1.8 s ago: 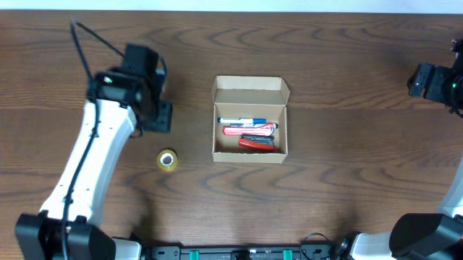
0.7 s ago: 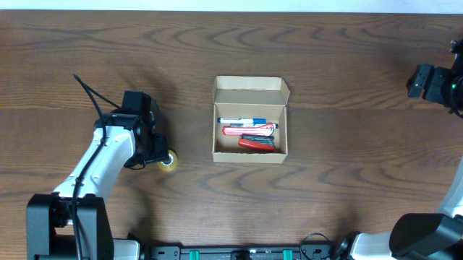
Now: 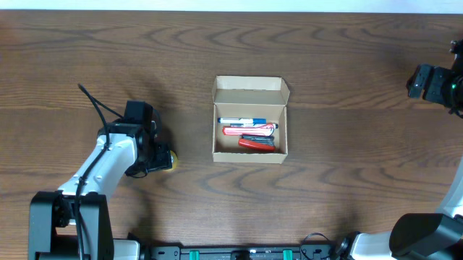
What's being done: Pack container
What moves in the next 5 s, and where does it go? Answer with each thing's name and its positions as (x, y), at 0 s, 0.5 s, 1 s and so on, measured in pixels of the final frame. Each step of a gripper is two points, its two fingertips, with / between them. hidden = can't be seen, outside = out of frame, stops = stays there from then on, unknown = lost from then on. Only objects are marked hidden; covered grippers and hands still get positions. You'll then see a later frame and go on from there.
yellow tape roll: (167, 160) (166, 163) (167, 163) (206, 134) (238, 117) (247, 129) (243, 141) (242, 145) stops
robot's left gripper: (143, 167)/(166, 163) (147, 169)/(165, 166) (156, 167)/(157, 167) (173, 93)/(174, 93) (239, 114)/(239, 114) (247, 121)/(247, 122) (242, 130)/(244, 139) (236, 116)/(241, 135) (185, 70)/(187, 71) (138, 82)/(138, 82) (171, 93)/(172, 93)
robot's right gripper: (410, 83)/(453, 95) (410, 83)/(453, 95) (409, 83)/(452, 95) (409, 83)/(452, 94) (410, 82)/(452, 94) (410, 83)/(452, 94) (410, 83)/(452, 94) (409, 83)/(452, 94) (405, 80)/(405, 80) (356, 81)/(356, 81) (313, 91)/(313, 91)

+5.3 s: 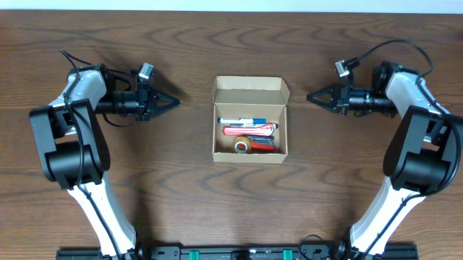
cardboard box with hinged lid: (250, 120) (250, 120) (250, 120) (250, 120) (250, 120) (250, 118) (251, 114) (251, 109) (250, 103) (250, 120) (250, 128)
robot's left gripper: (179, 103)/(179, 103) (190, 104)/(190, 104) (199, 94)/(199, 94) (204, 88)/(205, 88) (206, 95)/(206, 95) (214, 85)/(214, 85) (217, 78)/(217, 78) (217, 79)/(217, 78) (217, 79)/(217, 78) (215, 72)/(215, 71) (202, 86)/(203, 84)
robot's right gripper: (308, 97)/(308, 97) (304, 99)/(304, 99) (294, 106)/(294, 106) (288, 103)/(288, 103) (288, 103)/(288, 103) (284, 98)/(284, 98) (282, 94)/(282, 94) (282, 91)/(282, 91) (277, 79)/(277, 79) (269, 74)/(269, 74) (267, 119)/(267, 119)

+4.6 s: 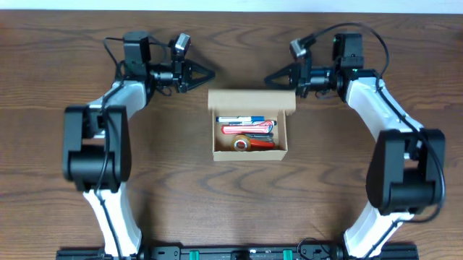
robot's left gripper: (213, 75)/(213, 74) (198, 80)/(201, 78) (135, 107)/(168, 105) (84, 133)/(124, 125) (84, 133)/(124, 125) (84, 135)/(125, 127) (86, 134)/(126, 127) (89, 105)/(130, 100) (87, 119)/(130, 116) (98, 157)/(141, 156) (111, 151)/(152, 155)
robot's right gripper: (265, 84)/(265, 84) (276, 109)/(276, 109) (288, 89)/(288, 89) (260, 118)/(260, 118) (260, 131)/(260, 131) (262, 140)/(262, 140) (263, 146)/(265, 145) (304, 47)/(349, 47) (368, 60)/(413, 71) (345, 133)/(385, 141) (335, 141)/(374, 146)

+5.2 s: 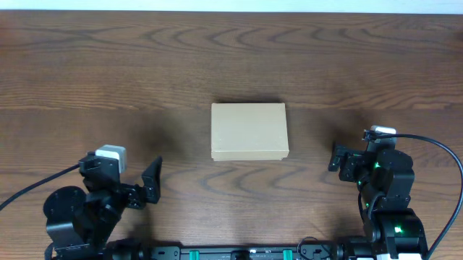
robot's left gripper: (120, 151)/(160, 158) (119, 151)/(161, 160) (104, 158)/(147, 162) (105, 177)/(147, 181) (106, 184)/(147, 188) stops
robot's right gripper: (335, 142)/(374, 146) (334, 141)/(373, 146) (328, 144)/(365, 150) (319, 143)/(354, 144) (326, 117)/(365, 116) (327, 133)/(366, 130) (327, 139)/(367, 137) (324, 146)/(362, 143) stops

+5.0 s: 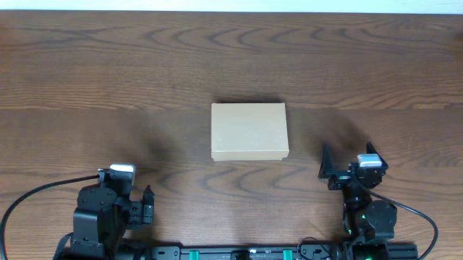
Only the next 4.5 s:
robot's left gripper: (106, 184)/(147, 188) (106, 184)/(147, 188) (106, 184)/(147, 188) (97, 150)/(142, 154) (78, 141)/(126, 137) (96, 146)/(137, 143) (103, 148)/(143, 147) stops

